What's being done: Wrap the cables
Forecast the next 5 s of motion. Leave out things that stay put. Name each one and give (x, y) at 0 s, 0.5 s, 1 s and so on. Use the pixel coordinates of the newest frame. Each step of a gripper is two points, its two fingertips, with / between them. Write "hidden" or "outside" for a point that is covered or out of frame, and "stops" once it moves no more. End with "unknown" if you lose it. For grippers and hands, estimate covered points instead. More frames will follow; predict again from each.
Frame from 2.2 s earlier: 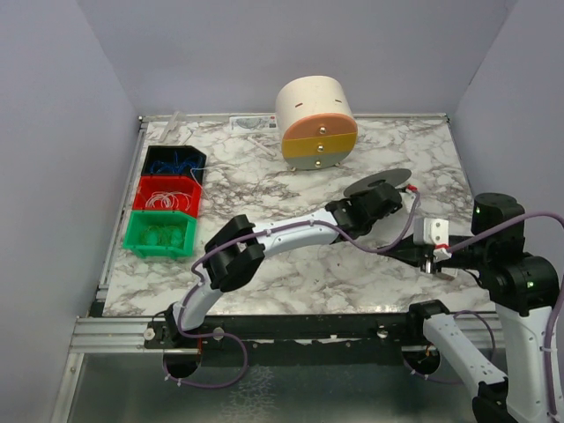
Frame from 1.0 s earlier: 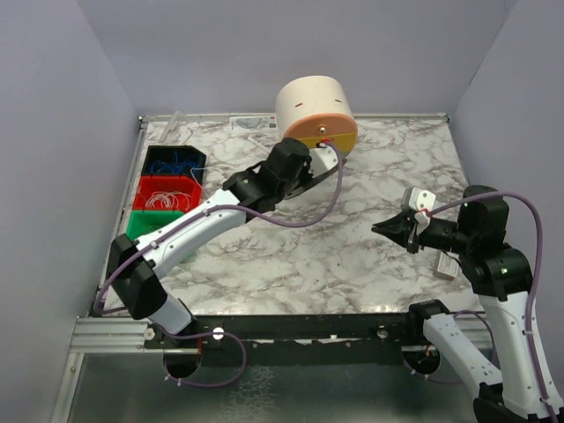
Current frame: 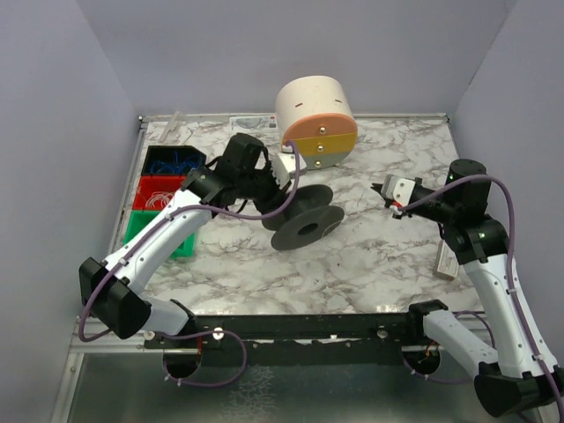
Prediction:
dark grey spool: (302, 217) (294, 209) (274, 227) (270, 237) (269, 242) (269, 244) (271, 244) (271, 244) (271, 244) (269, 241) (261, 230)
robot's left gripper: (287, 204)/(287, 204) (279, 198)/(279, 198) (263, 215)/(263, 215) (260, 224)/(260, 224) (262, 223)/(262, 229) (258, 181)/(264, 215) (265, 195)/(268, 231) (279, 209)/(278, 244) (281, 223)/(278, 253) (281, 246)/(279, 255) (274, 247)/(274, 247)
robot's right gripper: (372, 184)/(372, 184) (369, 179)/(369, 179) (352, 192)/(352, 192) (348, 193)/(348, 193) (346, 199)/(346, 199) (332, 198)/(332, 198) (311, 200)/(311, 200) (308, 204)/(308, 204) (311, 212)/(311, 212) (312, 215)/(312, 215) (306, 210)/(306, 210)

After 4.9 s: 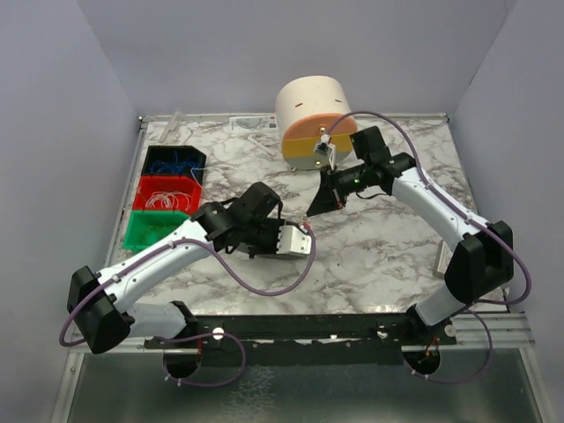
dark grey spool: (267, 238) (237, 197) (232, 183) (245, 197) (256, 211) (257, 211) (257, 211) (257, 211) (256, 209) stops
robot's left gripper: (277, 251)/(277, 251) (249, 207)/(249, 207) (244, 196)/(244, 196) (262, 214)/(262, 214) (267, 220)/(267, 220) (270, 219)/(270, 219) (267, 223)/(267, 223) (266, 224)/(266, 224) (268, 217)/(268, 217) stops
robot's right gripper: (307, 214)/(307, 214) (305, 192)/(305, 192) (302, 177)/(302, 177) (293, 173)/(293, 173) (287, 188)/(287, 188) (285, 196)/(285, 196) stops

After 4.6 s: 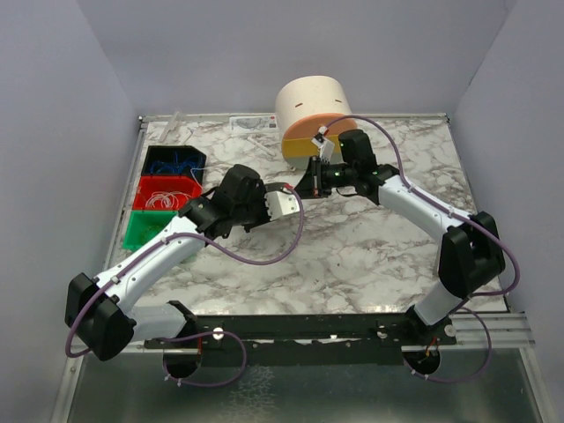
robot's left gripper: (268, 214)/(268, 214) (272, 217)/(272, 217) (268, 219)/(268, 219) (267, 213)/(267, 213) (267, 204)/(267, 204) (266, 204)/(266, 204) (268, 210)/(268, 210) (264, 202)/(264, 202) (264, 212)/(264, 212) stops
robot's right gripper: (289, 197)/(289, 197) (285, 200)/(285, 200) (286, 192)/(286, 192) (284, 197)/(284, 197) (283, 196)/(283, 196) (286, 195)/(286, 195) (287, 201)/(287, 201) (290, 205)/(290, 205) (291, 202)/(291, 202) (289, 210)/(289, 210) (287, 211)/(287, 211)

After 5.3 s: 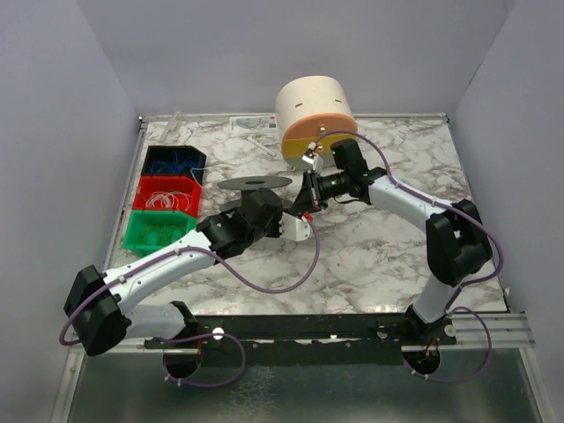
dark grey spool: (256, 196) (264, 208) (276, 213) (289, 217) (298, 222) stops
robot's left gripper: (268, 211)/(268, 211) (275, 224)/(275, 224) (282, 221)/(282, 224) (295, 187)/(299, 220) (295, 182)/(300, 216) (290, 166)/(299, 200) (306, 175)/(314, 207) (314, 192)/(318, 222) (296, 172)/(308, 202) (205, 159)/(233, 174) (215, 174)/(240, 189)
robot's right gripper: (288, 215)/(288, 215) (291, 209)/(291, 209) (312, 200)/(312, 200) (319, 198)/(319, 198) (318, 193)/(318, 193) (318, 198)/(318, 198) (321, 203)/(321, 203) (320, 196)/(320, 196) (344, 166)/(344, 166) (455, 142)/(455, 142) (457, 170)/(482, 171)

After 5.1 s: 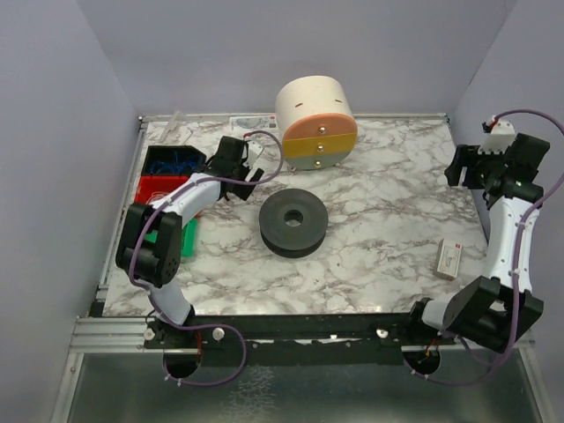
thin white cable: (216, 169) (216, 169) (216, 169) (233, 129) (257, 97) (267, 91) (262, 88) (267, 88) (266, 91) (238, 93) (262, 150)
robot's left gripper: (220, 174)/(244, 190) (239, 174)/(254, 185) (244, 176)/(250, 181) (245, 140)/(245, 140) (254, 65)/(254, 65) (271, 69)/(271, 69) (263, 61)/(263, 61) (261, 61)/(261, 61) (241, 38)/(241, 38) (213, 31)/(213, 31) (224, 53)/(224, 53)
robot's right gripper: (445, 171)/(471, 171) (420, 175)/(440, 169) (415, 179)/(434, 172) (405, 181)/(422, 167) (353, 192)/(360, 165) (292, 195)/(295, 165) (267, 165)/(270, 140) (261, 122)/(262, 121) (370, 74)/(372, 74) (509, 27)/(523, 28) (411, 132)/(439, 110)

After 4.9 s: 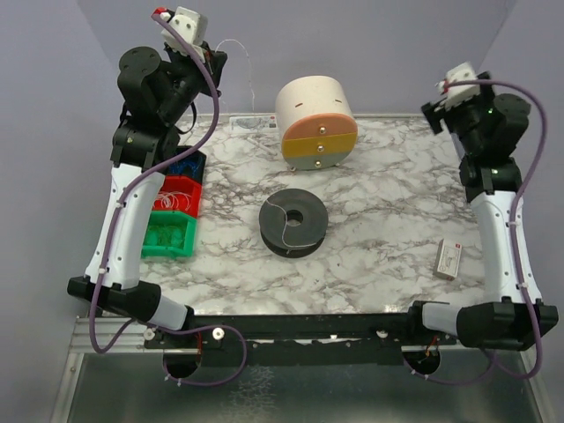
thin white cable: (262, 150) (263, 153) (265, 159) (267, 161) (280, 147) (299, 131) (310, 161) (308, 185) (306, 202) (311, 193) (319, 181)
robot's left gripper: (223, 53)/(223, 53) (228, 54)/(228, 54) (235, 70)/(235, 70) (237, 74)/(237, 74) (239, 79)/(239, 79) (256, 88)/(256, 88) (304, 131)/(304, 131) (325, 161)/(325, 161) (335, 178)/(335, 178) (323, 162)/(335, 184) (288, 143)/(310, 159)
robot's right gripper: (433, 104)/(468, 85) (359, 232)/(360, 201) (348, 237)/(339, 211) (339, 224)/(336, 218) (381, 196)/(381, 196) (437, 194)/(441, 181) (399, 166)/(413, 133) (347, 172)/(356, 144) (337, 179)/(340, 160) (341, 169)/(341, 169) (364, 151)/(364, 151)

